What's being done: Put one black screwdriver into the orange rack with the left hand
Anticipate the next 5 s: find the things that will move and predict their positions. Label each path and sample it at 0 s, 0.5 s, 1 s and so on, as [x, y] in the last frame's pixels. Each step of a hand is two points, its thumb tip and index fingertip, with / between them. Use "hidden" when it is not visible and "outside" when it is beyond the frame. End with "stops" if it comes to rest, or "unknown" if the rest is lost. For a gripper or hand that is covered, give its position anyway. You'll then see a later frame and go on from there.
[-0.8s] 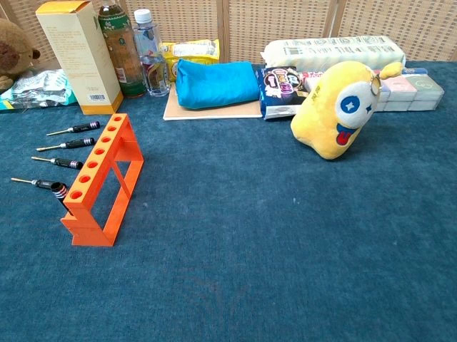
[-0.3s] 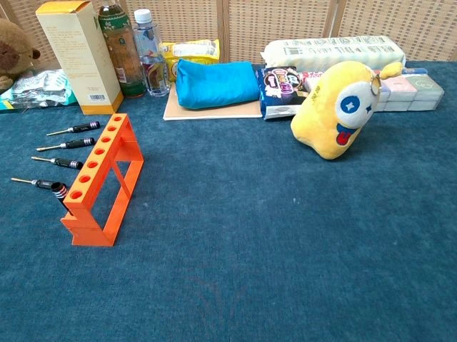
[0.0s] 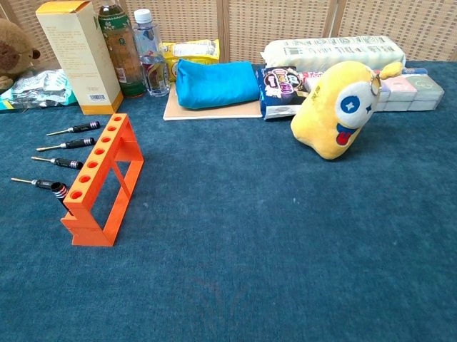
black screwdriver: [40, 184] [40, 184] [40, 184] [40, 184] [40, 184] [40, 184] [41, 183] [45, 179] [37, 166] [20, 150] [19, 147]
left robot hand: outside [0, 162]/[4, 135] [14, 173]/[32, 150] [29, 184]/[49, 165] [42, 188]/[62, 172] [50, 191]/[67, 177] [51, 192]/[66, 183] [47, 187]/[60, 181] [24, 164]/[36, 157] [4, 141]/[9, 132] [0, 135]/[1, 123]

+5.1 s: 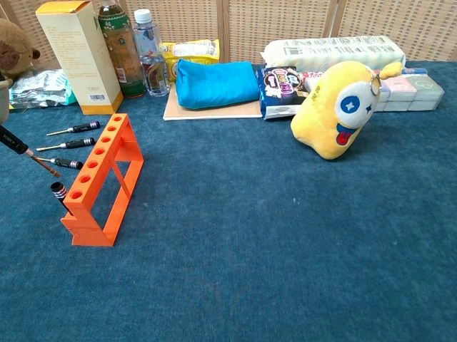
black screwdriver: [21, 148] [23, 161] [31, 161] [44, 166] [50, 168] [55, 169] [50, 162] [51, 168] [54, 171] [60, 176] [71, 188]
left robot hand: [0, 135]/[1, 123] [0, 145]/[3, 134] [6, 148]/[19, 140] [19, 152]/[32, 145] [25, 154]/[39, 147] [30, 155]/[44, 148] [24, 149]/[37, 142] [26, 155]/[39, 148] [29, 158]/[43, 151] [30, 157]/[48, 145] [21, 146]/[57, 106]

